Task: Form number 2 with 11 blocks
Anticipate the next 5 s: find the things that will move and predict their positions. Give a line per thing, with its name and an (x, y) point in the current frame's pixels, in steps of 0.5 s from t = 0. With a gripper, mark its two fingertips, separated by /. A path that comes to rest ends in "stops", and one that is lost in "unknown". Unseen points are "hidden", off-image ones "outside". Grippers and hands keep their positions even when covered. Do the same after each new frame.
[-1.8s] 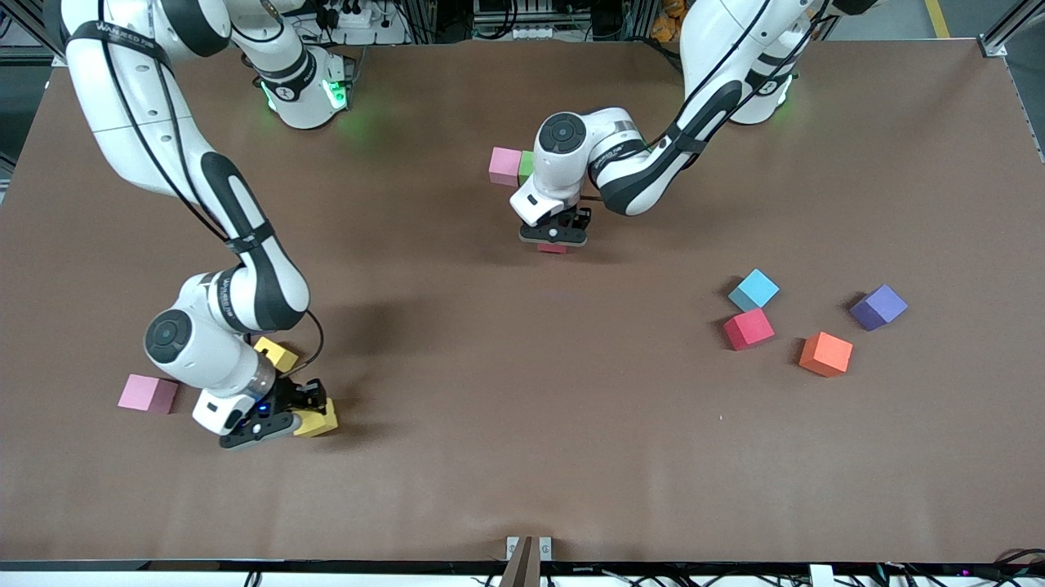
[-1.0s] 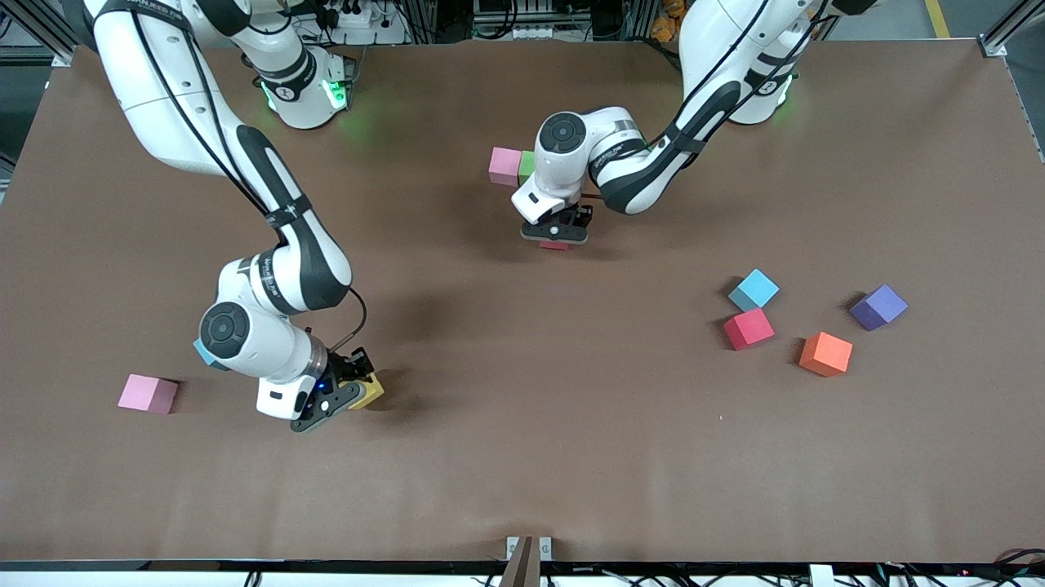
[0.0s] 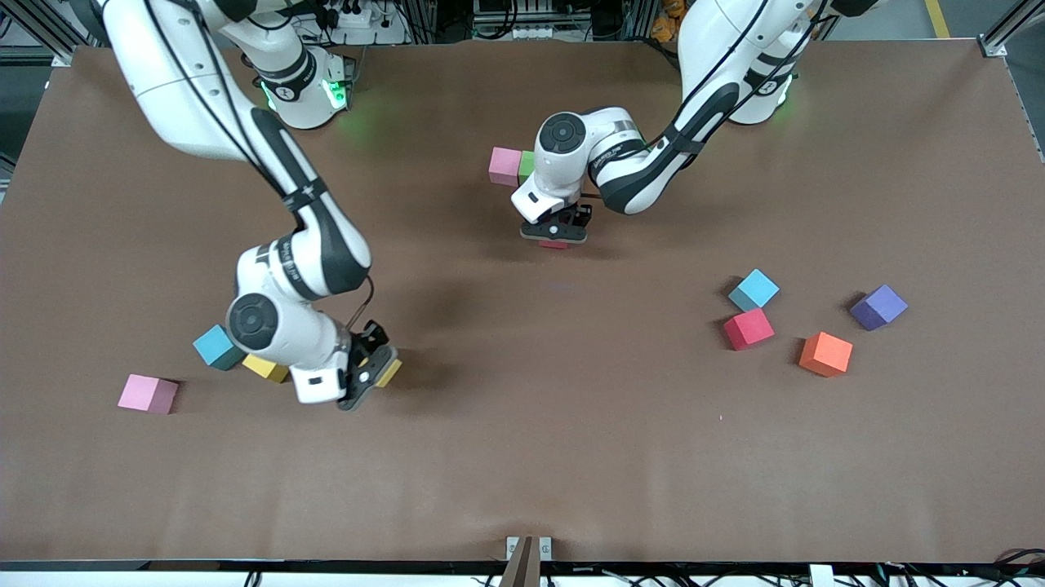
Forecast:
yellow block: (380, 369) (424, 343) (442, 331) (448, 317) (460, 301) (476, 284) (494, 264) (512, 244) (520, 233) (524, 226) (526, 226)
robot's left gripper: (542, 227)/(567, 230) (542, 227)/(567, 230) (535, 226)/(575, 228) (535, 227)/(574, 229) (533, 232)/(574, 233) (549, 247)/(592, 244) (598, 284)/(642, 272) (657, 304)/(702, 291) (734, 317)/(784, 317) (748, 318)/(794, 315) (747, 324)/(791, 316)
robot's right gripper: (366, 375)/(382, 355) (413, 353)/(425, 330) (433, 340)/(442, 317) (440, 323)/(449, 300) (446, 311)/(453, 289) (473, 290)/(478, 268) (495, 271)/(498, 250) (510, 249)/(513, 227) (517, 234)/(522, 214) stops

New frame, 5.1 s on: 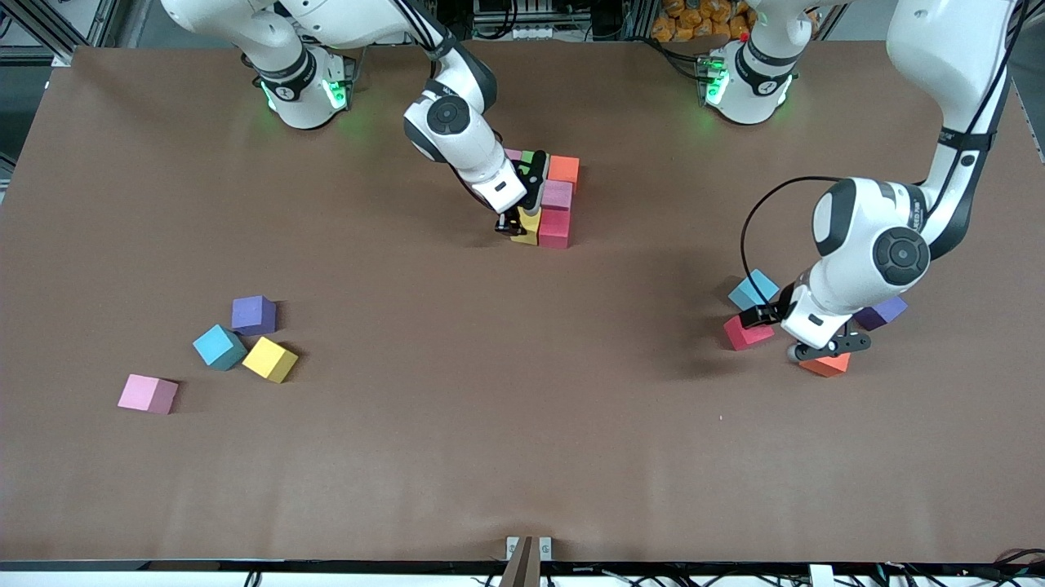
red block: (748, 329) (748, 329) (748, 329) (748, 329) (748, 329) (748, 329) (751, 338) (715, 336) (663, 330) (590, 293) (534, 258)
robot's left gripper: (749, 327)/(792, 319) (739, 338)/(778, 325) (731, 337)/(770, 323) (729, 332)/(768, 318) (728, 328)/(767, 314) (729, 326)/(765, 314) (737, 330)/(763, 321) (731, 342)/(759, 332) (652, 330)/(674, 311) (572, 291)/(589, 267) (516, 257)/(529, 232)
robot's right gripper: (522, 233)/(527, 213) (522, 233)/(527, 213) (523, 233)/(527, 213) (524, 233)/(528, 213) (520, 241)/(529, 206) (521, 243)/(530, 207) (518, 238)/(527, 201) (460, 249)/(478, 210) (373, 281)/(401, 243) (289, 326)/(317, 286) (258, 369)/(282, 328)

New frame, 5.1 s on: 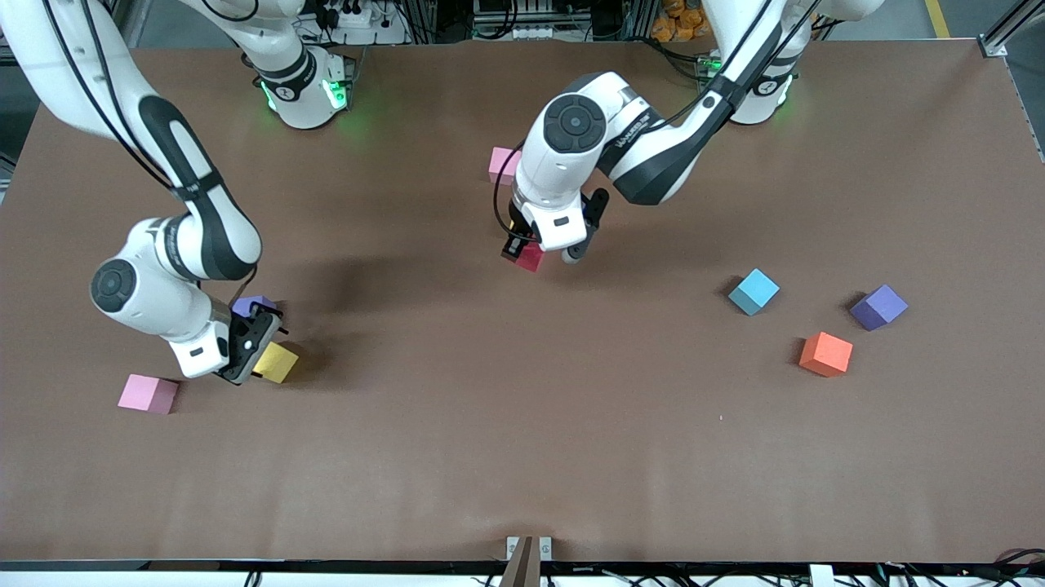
yellow block: (273, 360) (273, 362) (274, 358) (276, 353) (291, 348) (326, 340) (350, 334) (367, 329) (378, 324) (388, 321) (394, 320)
red block: (526, 253) (498, 235) (491, 228) (485, 221) (479, 216) (479, 213) (484, 213) (490, 214) stops
robot's left gripper: (512, 254)/(524, 229) (480, 237)/(490, 212) (471, 229)/(478, 204) (467, 227)/(473, 202) (460, 217)/(467, 193) (462, 219)/(467, 195) (469, 217)/(474, 194) (475, 220)/(480, 197) stops
robot's right gripper: (258, 373)/(282, 333) (261, 381)/(286, 343) (255, 382)/(276, 351) (256, 373)/(274, 352) (275, 358)/(294, 339) (313, 348)/(335, 331) (335, 341)/(358, 328) (350, 334)/(375, 325) (359, 331)/(384, 325) (374, 325)/(400, 321) (378, 325)/(404, 321)

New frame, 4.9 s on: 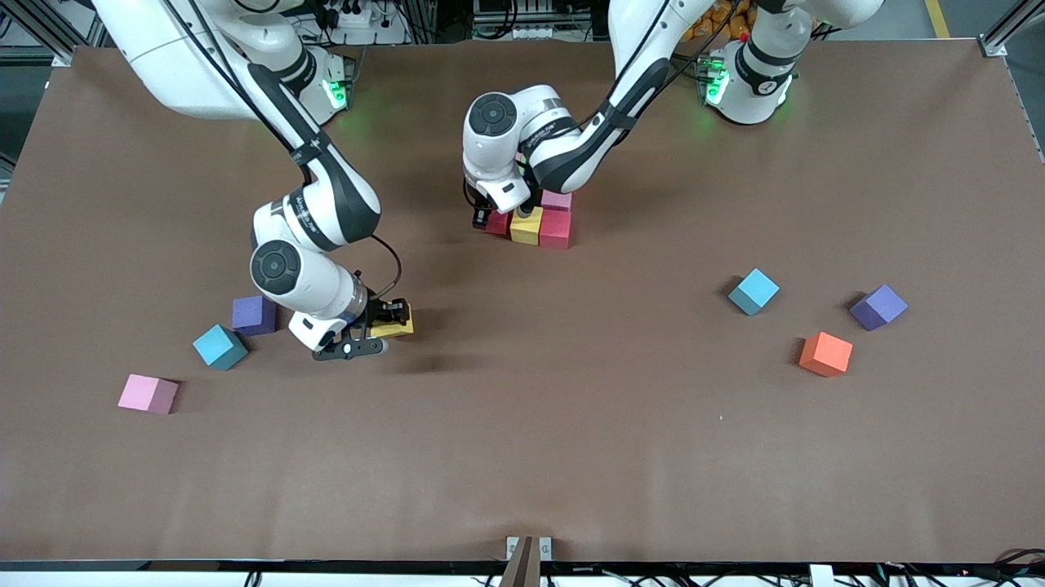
yellow block: (392, 321) (402, 318) (407, 317) (425, 307) (431, 305) (435, 305) (438, 300) (440, 293) (446, 284) (457, 274) (467, 265)
robot's left gripper: (481, 224)/(486, 201) (482, 226)/(487, 203) (484, 226)/(488, 203) (486, 228)/(491, 205) (488, 230)/(492, 208) (488, 233)/(493, 205) (486, 232)/(492, 204) (486, 232)/(492, 204) (487, 229)/(494, 201) (491, 231)/(498, 202) (535, 261)/(545, 229)
robot's right gripper: (376, 325)/(402, 321) (386, 322)/(412, 318) (389, 320)/(415, 318) (409, 310)/(435, 310) (415, 307)/(441, 307) (420, 304)/(446, 305) (419, 302)/(445, 303) (422, 294)/(448, 294) (423, 287)/(449, 287) (440, 274)/(465, 274) (450, 264)/(475, 265)

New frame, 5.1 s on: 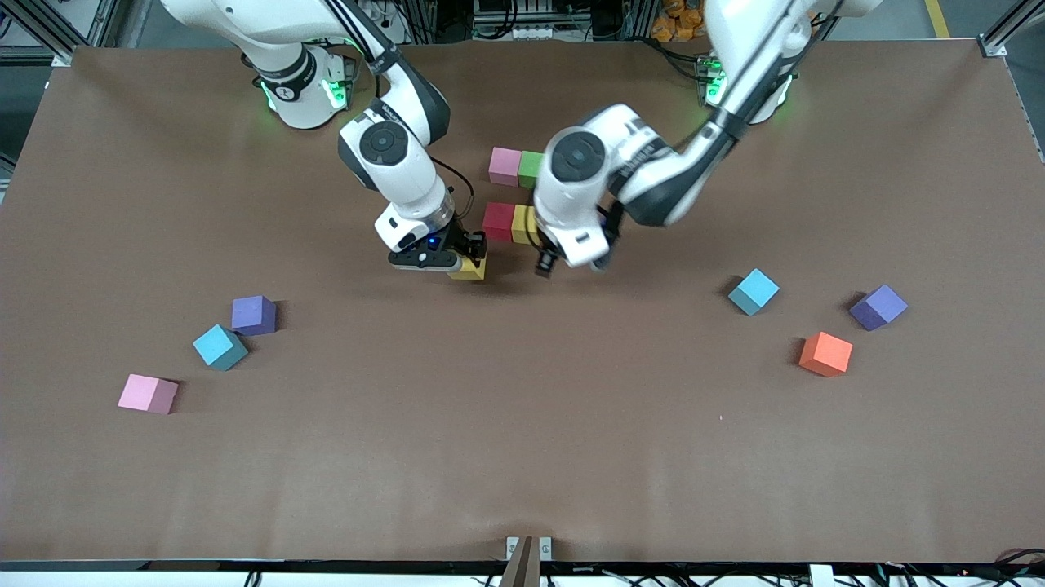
yellow block: (469, 264) (477, 263) (485, 261) (490, 259) (493, 256) (493, 256) (493, 254) (495, 253) stops
robot's left gripper: (544, 268)/(555, 237) (625, 301)/(647, 271) (720, 298)/(755, 281) (764, 283)/(806, 287) (767, 278)/(806, 289) (752, 270)/(788, 283) (748, 270)/(780, 288) (744, 275)/(776, 293) stops
robot's right gripper: (450, 264)/(476, 265) (457, 262)/(482, 263) (472, 262)/(497, 264) (477, 259)/(501, 262) (480, 255)/(504, 259) (480, 255)/(504, 259) (480, 254)/(505, 258) (481, 252)/(506, 256) (483, 247)/(508, 251) (484, 245)/(509, 249) (474, 238)/(512, 245)

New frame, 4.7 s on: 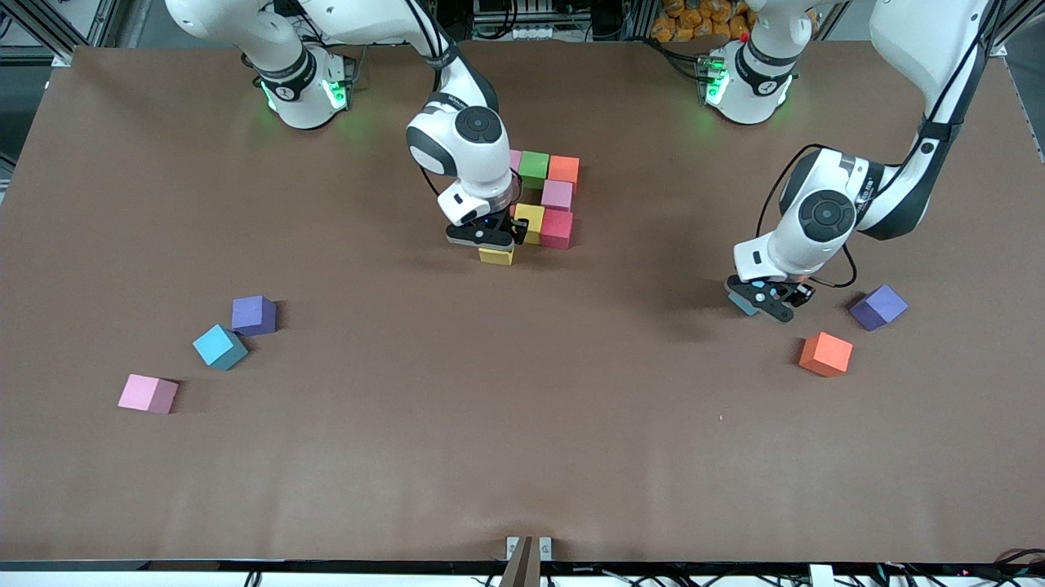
purple block: (253, 315) (253, 315) (253, 315) (253, 315) (253, 315) (253, 315) (253, 315) (254, 315) (256, 316) (257, 318) (278, 319)
robot's right gripper: (484, 245)/(509, 249) (473, 239)/(512, 246) (466, 251)/(506, 260) (423, 272)/(466, 279) (345, 299)/(392, 295) (267, 308)/(314, 298) (214, 311)/(259, 296) (226, 314)/(266, 302) (234, 321)/(273, 311) (243, 322)/(268, 315) (252, 324)/(276, 317)

